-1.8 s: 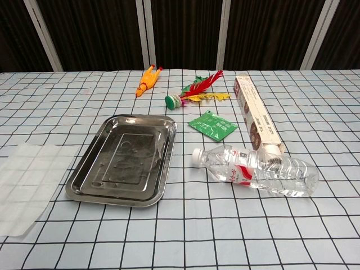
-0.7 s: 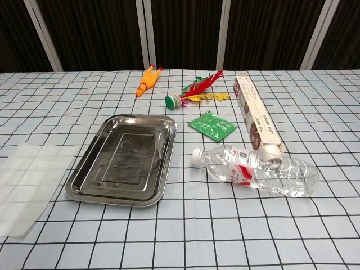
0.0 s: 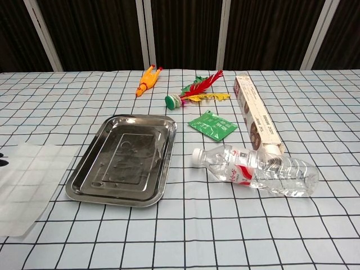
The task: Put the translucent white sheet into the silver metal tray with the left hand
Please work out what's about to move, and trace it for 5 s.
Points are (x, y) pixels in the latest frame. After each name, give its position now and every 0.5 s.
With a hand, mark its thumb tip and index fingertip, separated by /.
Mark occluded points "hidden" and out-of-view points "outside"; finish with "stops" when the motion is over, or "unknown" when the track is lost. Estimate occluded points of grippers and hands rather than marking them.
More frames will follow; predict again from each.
translucent white sheet: (24, 184) (24, 184) (24, 183) (27, 181) (30, 179) (36, 175) (44, 169) (48, 166) (50, 164) (58, 149) (102, 82)
left robot hand: (0, 218)/(8, 163) (0, 218)/(2, 162) (0, 217)/(1, 159) (0, 218)/(6, 160) (0, 218)/(15, 160) (0, 213)/(24, 155) (0, 208)/(38, 152) (6, 204)/(31, 177) (13, 189)/(19, 182) (20, 147)/(22, 144) (88, 48)/(86, 44)

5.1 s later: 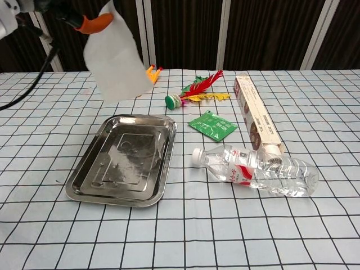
translucent white sheet: (116, 59) (132, 121) (119, 157) (119, 158) (116, 158) (119, 156) (141, 151) (127, 159) stops
left robot hand: (112, 17)/(109, 12) (98, 105)/(101, 103) (85, 160)/(87, 158) (82, 162)/(85, 160) (76, 161)/(80, 160) (82, 155)/(85, 153) (111, 148)/(114, 147) (84, 166)/(103, 151) (54, 174)/(107, 135) (45, 170)/(92, 148) (69, 165)/(110, 150)

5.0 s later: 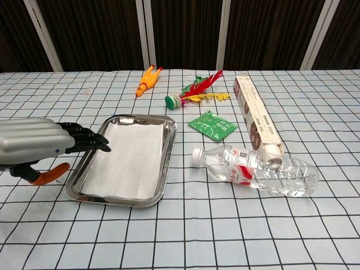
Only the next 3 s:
left robot hand: (69, 165)/(110, 150) (94, 168)/(130, 154) (103, 174)/(138, 162) (101, 182)/(137, 170) (99, 183)/(136, 172) (106, 180)/(143, 171) (102, 168)/(145, 136)

